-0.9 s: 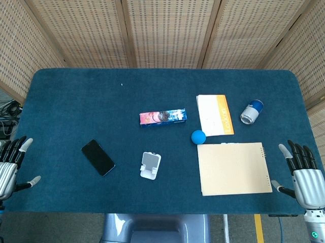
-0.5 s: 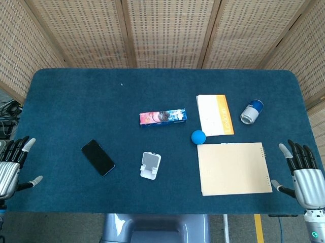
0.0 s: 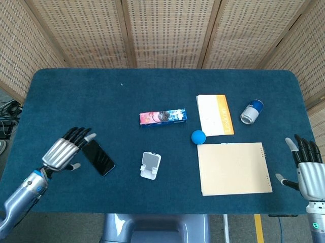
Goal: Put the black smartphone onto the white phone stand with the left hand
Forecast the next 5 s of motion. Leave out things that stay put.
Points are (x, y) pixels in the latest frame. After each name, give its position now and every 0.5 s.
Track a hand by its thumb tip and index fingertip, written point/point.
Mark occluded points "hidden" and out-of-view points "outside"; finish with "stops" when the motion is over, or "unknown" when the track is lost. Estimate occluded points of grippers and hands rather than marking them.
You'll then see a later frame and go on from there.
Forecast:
black smartphone: (99, 158) (99, 158) (99, 158) (99, 158) (97, 158) (97, 147) (129, 142) (148, 146) (152, 151) (150, 154) (149, 154)
left robot hand: (80, 165)/(95, 135) (95, 171)/(114, 154) (91, 168)/(110, 152) (92, 168)/(110, 153) (92, 168)/(109, 154) (93, 157)/(109, 144) (120, 149)/(141, 153) (138, 149)/(161, 163) (141, 152)/(164, 167) (140, 154)/(162, 169) (139, 153)/(161, 169)
right robot hand: (276, 175)/(286, 139) (280, 171)/(292, 136) (281, 171)/(292, 135) (281, 171)/(292, 136) (280, 172)/(291, 136) (280, 172)/(291, 136) (281, 172)/(293, 137) (281, 173)/(293, 137) (282, 172)/(295, 136) stops

